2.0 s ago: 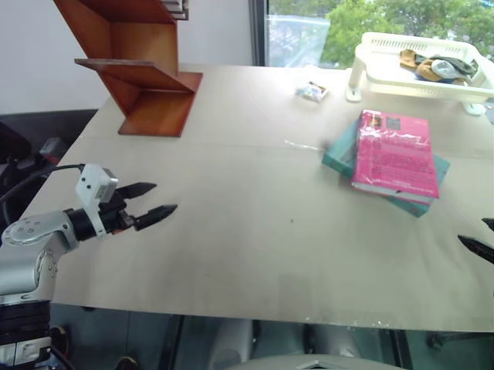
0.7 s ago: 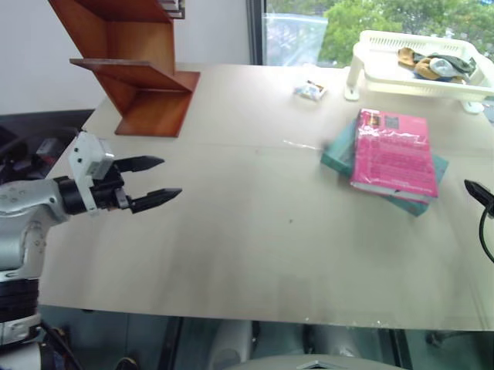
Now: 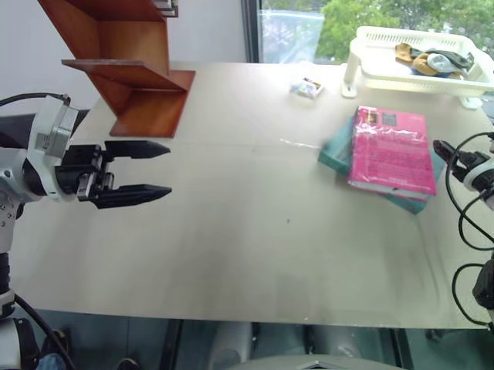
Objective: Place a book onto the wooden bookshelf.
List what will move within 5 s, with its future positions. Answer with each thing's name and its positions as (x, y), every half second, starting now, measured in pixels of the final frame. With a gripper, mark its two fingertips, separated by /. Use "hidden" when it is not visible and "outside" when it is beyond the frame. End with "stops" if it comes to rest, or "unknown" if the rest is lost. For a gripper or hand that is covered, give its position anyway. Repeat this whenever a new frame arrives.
pink book: (391, 152) (380, 149) (351, 148) (306, 153) (290, 159) (290, 159) (274, 180) (271, 208) (280, 204) (278, 204) (254, 203)
teal book: (382, 162) (373, 159) (350, 157) (310, 161) (295, 170) (295, 170) (276, 195) (274, 224) (282, 219) stops
left gripper: (170, 150)/(171, 190) (164, 154)/(167, 193) (158, 158)/(161, 196) (156, 160)/(160, 198) (155, 160)/(160, 197) (156, 156)/(162, 194) (154, 159)/(161, 196) (153, 161)/(161, 198) (158, 160)/(165, 197) (157, 158)/(165, 194) (149, 170)/(157, 204)
right gripper: (434, 143)/(440, 143) (419, 148)/(423, 152) (390, 152)/(395, 155) (350, 173)/(366, 170) (337, 203)/(348, 189) (332, 177)/(347, 164) (312, 204)/(324, 180) (317, 231)/(321, 199) (347, 215)/(355, 184) (336, 220)/(340, 186) (298, 223)/(299, 187)

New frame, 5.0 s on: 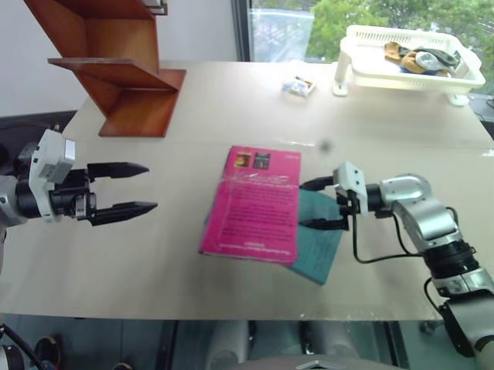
pink book: (254, 203) (235, 203) (226, 203) (230, 202) (230, 202) (230, 202) (230, 202) (230, 200) (218, 173) (219, 108) (215, 39)
left gripper: (149, 170)/(157, 204) (145, 173)/(155, 207) (144, 166)/(154, 200) (139, 175)/(154, 198) (172, 190)/(179, 200) (197, 197)/(201, 193) (211, 200)/(213, 190) (207, 200)/(208, 190) (191, 177)/(191, 169) (191, 108)/(195, 108) (190, 27)/(197, 41)
right gripper: (298, 223)/(299, 187) (279, 218)/(279, 182) (270, 221)/(270, 184) (324, 214)/(327, 179) (392, 229)/(393, 180) (396, 230)/(399, 180) (405, 229)/(408, 177) (415, 228)/(412, 170) (423, 213)/(424, 160) outside outside

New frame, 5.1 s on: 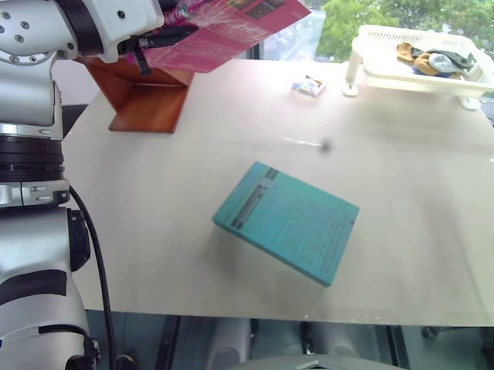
pink book: (215, 25) (168, 20) (120, 28) (113, 25) (126, 30) (120, 30) (133, 46) (133, 47) (133, 47) (133, 47) (123, 47)
left gripper: (190, 11)/(198, 28) (152, 11)/(157, 31) (116, 22)/(116, 42) (117, 21)/(119, 42) (140, 25)/(142, 46) (136, 23)/(139, 49) (133, 14)/(134, 66) (135, 15)/(138, 69) (192, 23)/(206, 74) (217, 38)/(246, 71) (187, 32)/(228, 52)

